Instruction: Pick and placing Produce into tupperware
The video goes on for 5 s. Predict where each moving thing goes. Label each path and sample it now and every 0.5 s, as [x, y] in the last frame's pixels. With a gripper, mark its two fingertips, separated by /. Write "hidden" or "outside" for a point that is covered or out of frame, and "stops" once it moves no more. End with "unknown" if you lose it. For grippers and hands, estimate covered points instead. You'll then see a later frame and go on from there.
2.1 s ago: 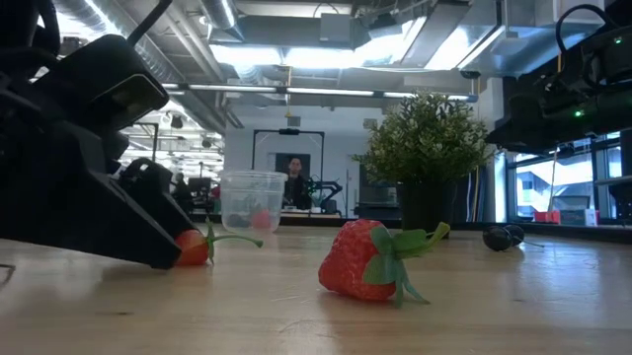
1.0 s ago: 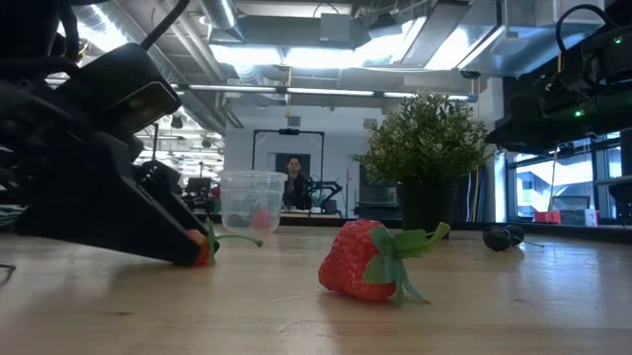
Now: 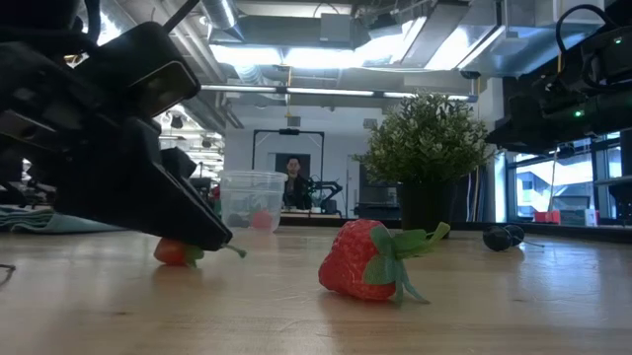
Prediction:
small red strawberry: [179, 249] [168, 248] [164, 248] [209, 242] [204, 239] [199, 236] stops
robot's left gripper: [211, 261]/[203, 264] [207, 262]/[206, 262] [208, 258]/[208, 258] [249, 239]/[249, 239] [277, 143]/[277, 143] [236, 55]/[235, 54] [215, 103]/[174, 99] [217, 108]/[174, 98] [205, 182]/[155, 179] [213, 243]/[162, 254] [207, 250]/[172, 256]

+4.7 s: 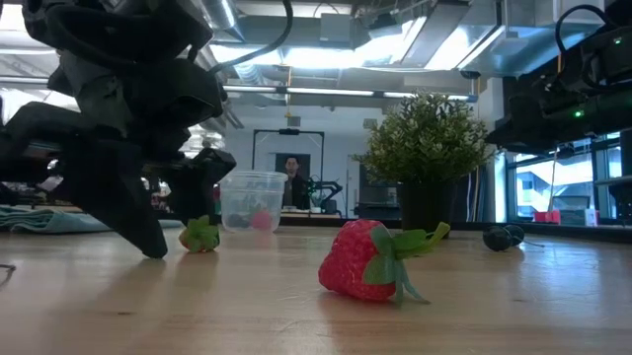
robot's left gripper: [211, 248]/[163, 256] [204, 250]/[179, 256] [212, 244]/[202, 247] [228, 228]/[228, 228] [284, 182]/[284, 182] [320, 55]/[320, 51] [297, 28]/[298, 21] [288, 41]/[290, 33] [235, 38]/[236, 29] [218, 63]/[219, 56] [216, 67]/[216, 61]
robot's right gripper: [482, 143]/[496, 150] [482, 143]/[496, 150] [482, 143]/[496, 150] [482, 143]/[496, 150] [482, 143]/[496, 150] [485, 57]/[491, 71] [448, 10]/[447, 20] outside/[364, 2] [317, 20]/[306, 26] [301, 115]/[291, 118] [339, 195]/[320, 195]

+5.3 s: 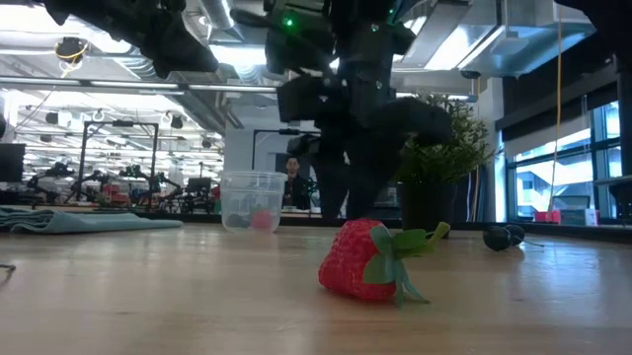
small red strawberry: hidden hidden hidden hidden [338, 205] [281, 121] [247, 90] [253, 134] [259, 177] [251, 216] [251, 216]
robot's left gripper: [216, 68]/[216, 63] [216, 67]/[216, 63] [216, 66]/[216, 64] [216, 66]/[216, 65] [216, 66]/[216, 65] [219, 59]/[219, 56] [206, 24]/[206, 19] [200, 17]/[200, 10] [200, 16]/[200, 11] stops
robot's right gripper: [345, 225]/[324, 223] [353, 238]/[333, 234] [361, 249]/[342, 244] [351, 247]/[343, 245] [344, 244]/[343, 244] [252, 94]/[253, 94] [220, 84]/[220, 84] [231, 147]/[231, 147] [240, 165]/[241, 165] [239, 165]/[242, 165] [247, 117]/[252, 123]

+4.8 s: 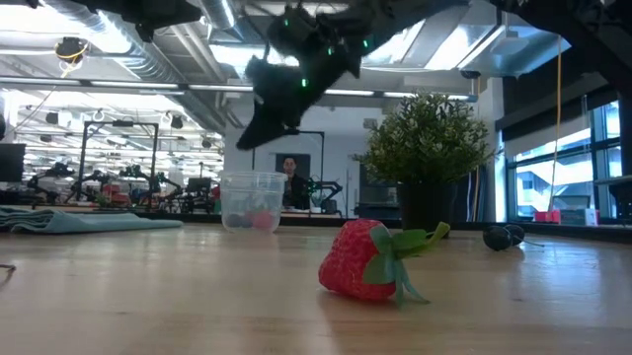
robot's left gripper: [200, 16]/[200, 15] [200, 16]/[200, 16] [200, 18]/[200, 15] [199, 20]/[199, 15] [195, 38]/[194, 31] [194, 41]/[194, 32] [192, 47]/[192, 39] stops
robot's right gripper: [237, 143]/[243, 145] [265, 58]/[268, 72] outside/[343, 15] outside [486, 12]/[482, 45] outside/[630, 107] outside outside outside outside outside

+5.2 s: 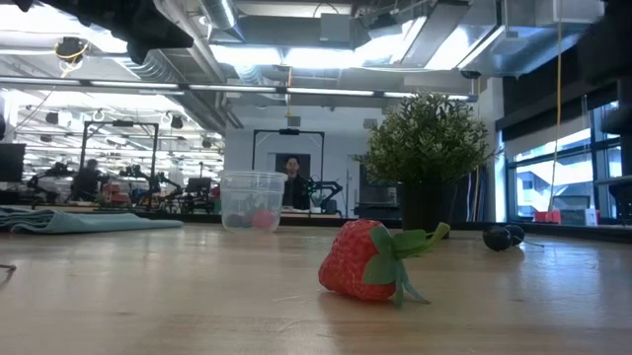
orange-red strawberry: hidden [450, 129] [286, 84] [245, 135] [245, 181] [244, 205] [244, 215] stops
robot's left gripper: [192, 44]/[192, 43] [192, 45]/[192, 43] [192, 46]/[192, 42] [190, 53]/[190, 49] [189, 56]/[190, 49] [190, 56]/[190, 49] [190, 54]/[190, 49] [191, 52]/[191, 47] [194, 41]/[194, 38] [194, 29]/[192, 24] [195, 31]/[192, 22]
robot's right gripper: outside [432, 122]/[432, 122] [268, 43]/[268, 43] [235, 139]/[235, 139] [246, 163]/[247, 163] [246, 163]/[250, 163] [242, 54]/[251, 59] [331, 0]/[336, 10] [393, 28]/[395, 42] [432, 42]/[416, 69] [418, 5]/[388, 59]

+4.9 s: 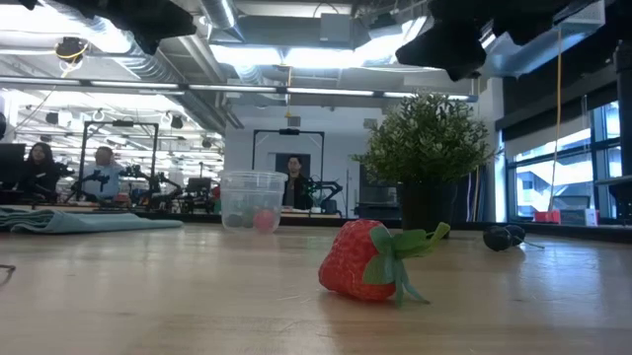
large red strawberry: [369, 260] [369, 260] [369, 260] [369, 260] [361, 259] [331, 233] [302, 154] [291, 44] [270, 101] [261, 161] [263, 179]
robot's left gripper: [195, 30]/[192, 22] [193, 38]/[189, 30] [192, 46]/[189, 39] [189, 52]/[186, 45] [189, 53]/[185, 43] [189, 53]/[185, 44] [189, 52]/[186, 45] [189, 51]/[186, 45] [190, 53]/[188, 49] [192, 58]/[191, 56] [192, 59]/[191, 55]
robot's right gripper: [423, 17]/[392, 61] [411, 57]/[376, 101] [343, 130]/[288, 166] [384, 260]/[315, 239] [352, 316]/[311, 284] [330, 304]/[313, 290] [253, 88]/[258, 103] [271, 4]/[277, 15] [258, 98]/[265, 105] [248, 163]/[256, 169] [250, 174]/[258, 179]

